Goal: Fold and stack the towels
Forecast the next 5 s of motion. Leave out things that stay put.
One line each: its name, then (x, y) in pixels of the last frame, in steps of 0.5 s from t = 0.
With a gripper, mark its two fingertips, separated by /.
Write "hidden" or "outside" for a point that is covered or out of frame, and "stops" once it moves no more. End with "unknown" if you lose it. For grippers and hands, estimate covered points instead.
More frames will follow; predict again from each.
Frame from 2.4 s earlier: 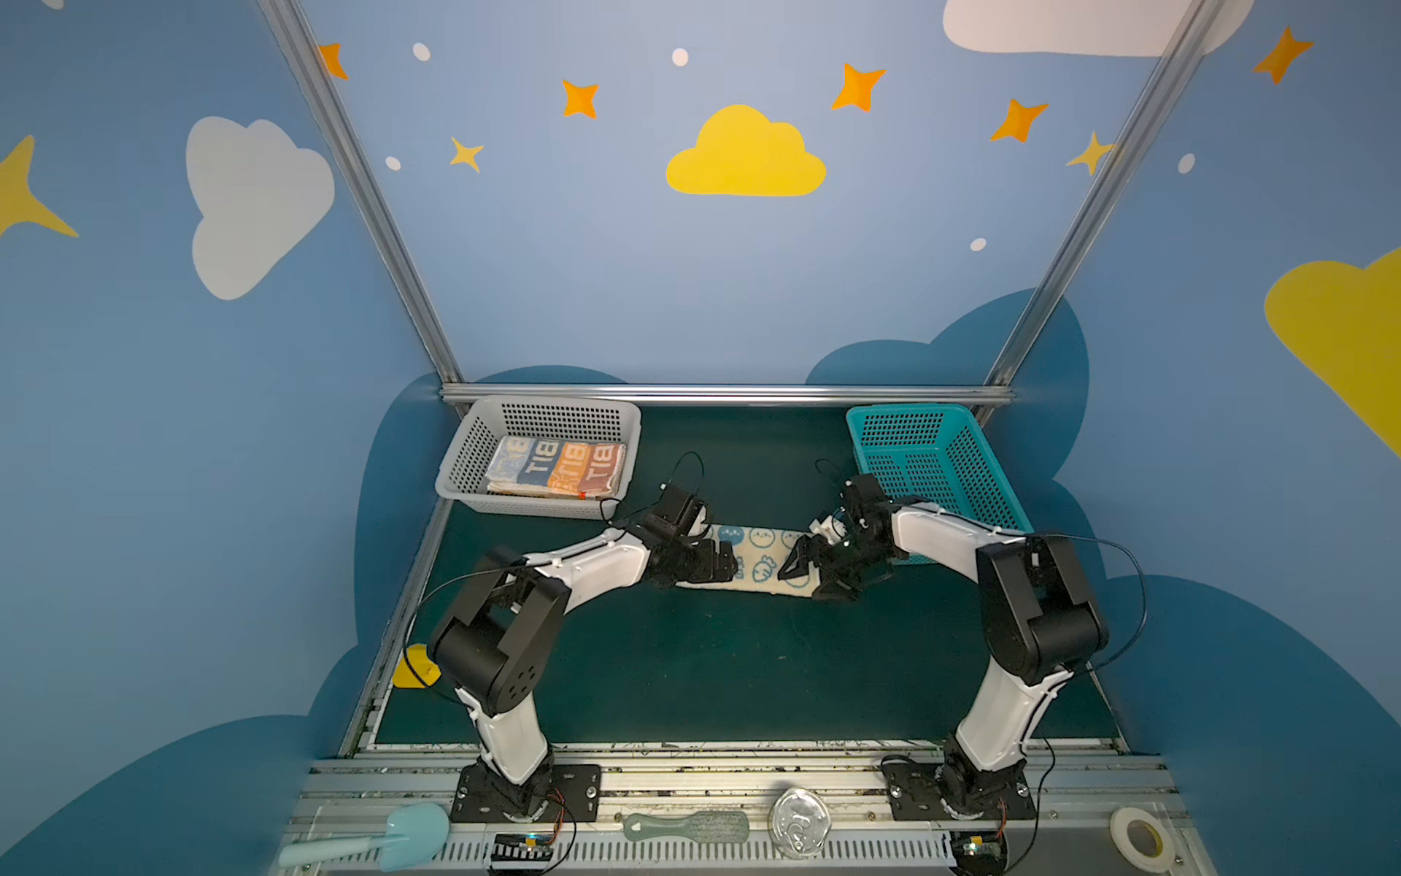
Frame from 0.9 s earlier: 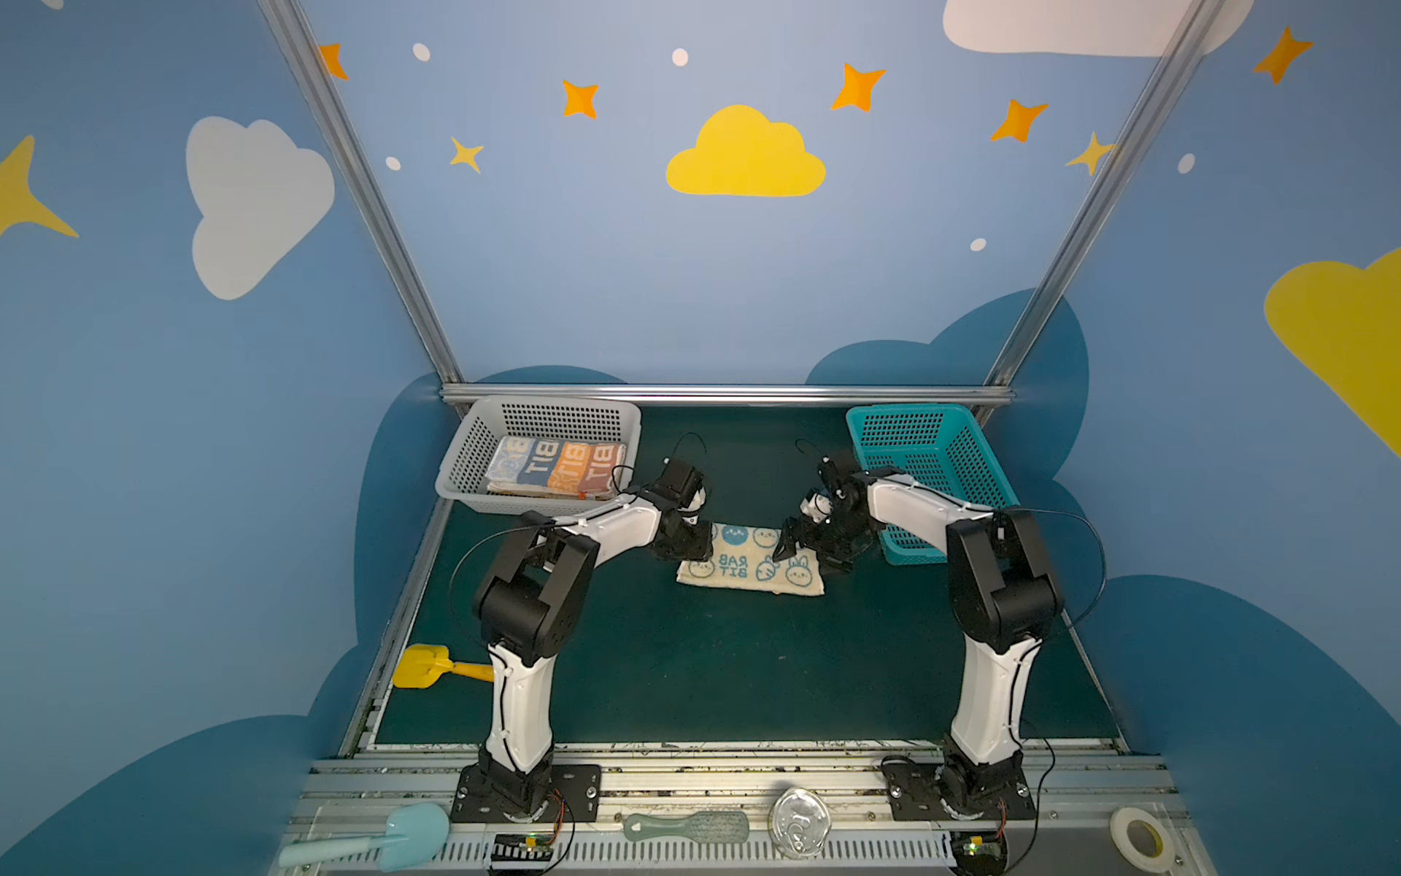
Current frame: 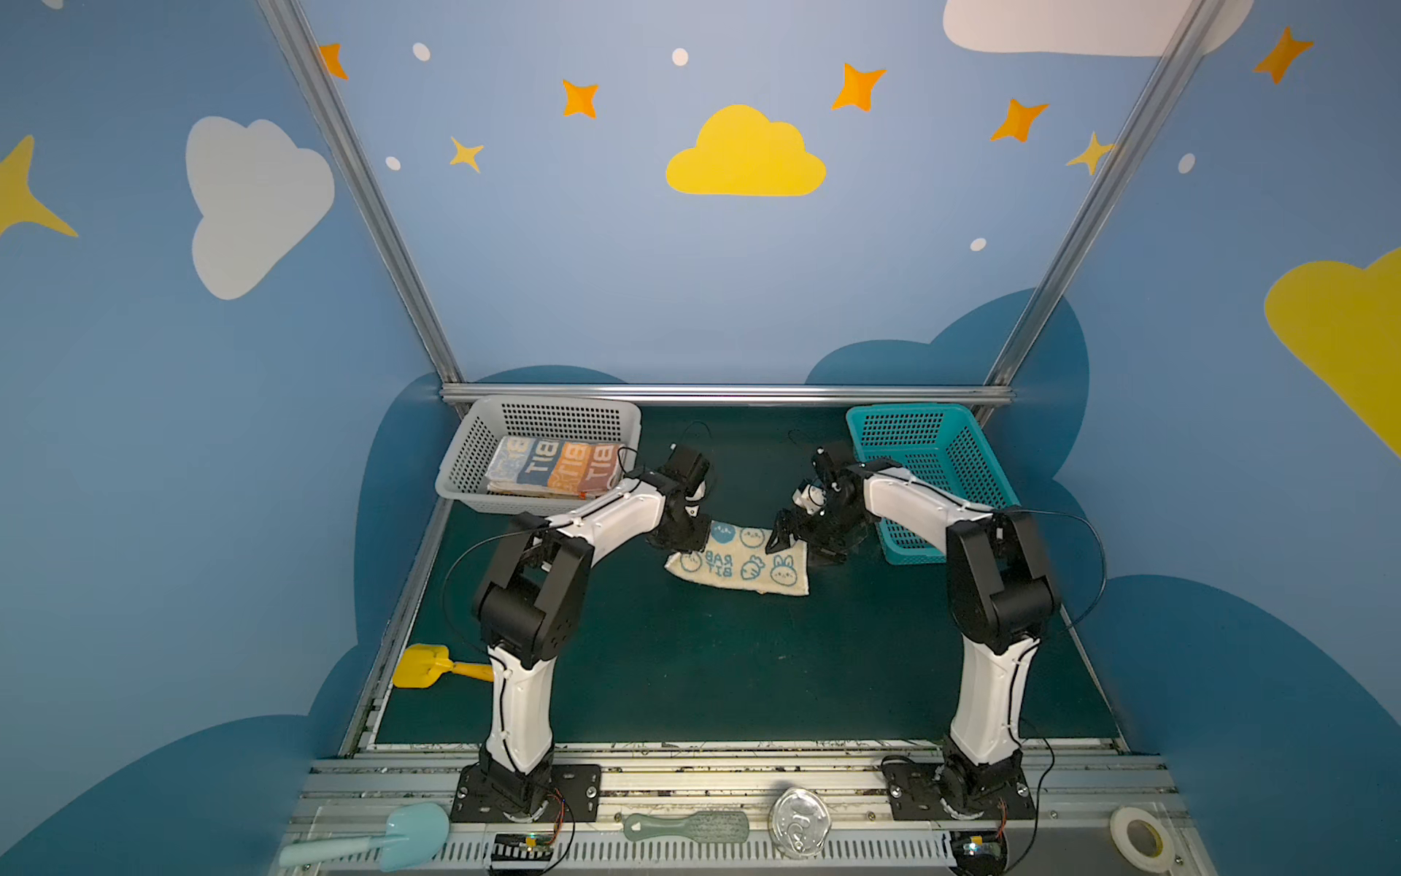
cream towel with blue rabbit print: (742, 558) (679, 492) (629, 463) (603, 459) (583, 457) (567, 456) stops
robot's left gripper: (690, 543)/(691, 543) (660, 448)/(661, 448) (595, 425)/(597, 426) (541, 419)/(542, 420) (531, 435)/(532, 435) (531, 433)/(532, 434) (529, 436)/(530, 436) (525, 431)/(527, 431) (518, 431)/(520, 432) (508, 431)/(520, 435) (483, 424)/(530, 441)
robot's right gripper: (768, 551)/(804, 564) (742, 490)/(777, 501) (712, 468)/(746, 476) (692, 464)/(726, 469) (679, 458)/(714, 461) (679, 458)/(714, 461) (679, 459)/(713, 462) (669, 461)/(703, 461) stops

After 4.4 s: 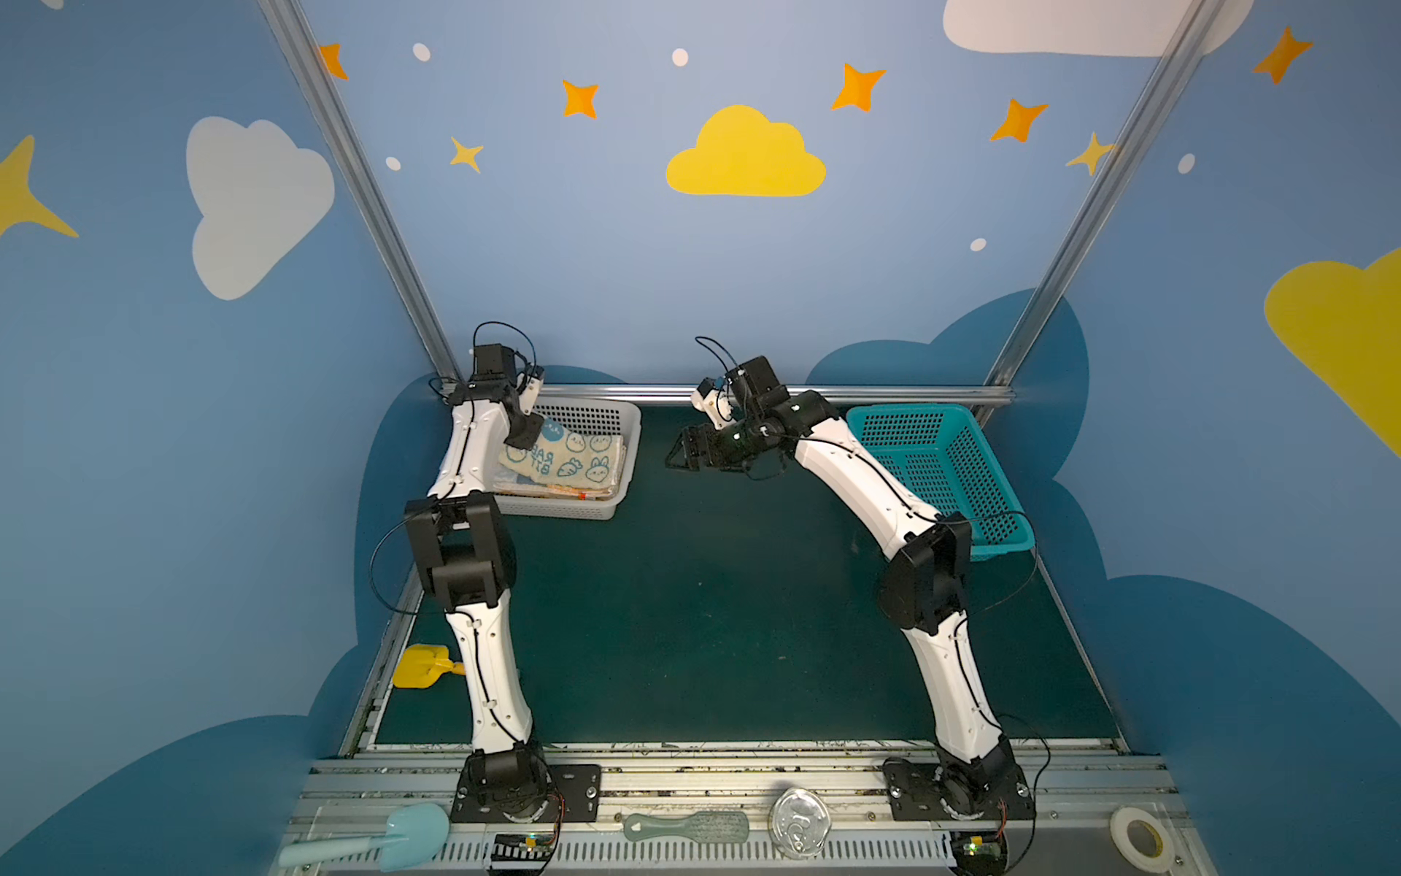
teal plastic basket: (937, 480) (937, 480) (939, 480) (939, 480) (935, 480) (935, 480) (943, 491) (861, 476) (805, 472) (771, 471) (766, 471)
robot's left gripper: (510, 431)/(519, 434) (486, 427)/(532, 445) (505, 404)/(554, 404) (557, 457)/(599, 450) (546, 415)/(592, 409) (648, 424)/(696, 432) (706, 464)/(754, 483) (678, 486)/(728, 504) (652, 506)/(705, 521) (635, 513)/(689, 528) (557, 487)/(616, 487)
robot's right gripper: (665, 463)/(700, 464) (666, 464)/(700, 465) (680, 481)/(715, 482) (701, 472)/(736, 476) (735, 451)/(773, 456) (848, 477)/(885, 482) (863, 512)/(869, 512) (786, 505)/(792, 505) (731, 503)/(736, 504) (679, 486)/(705, 491) (797, 443)/(849, 451)

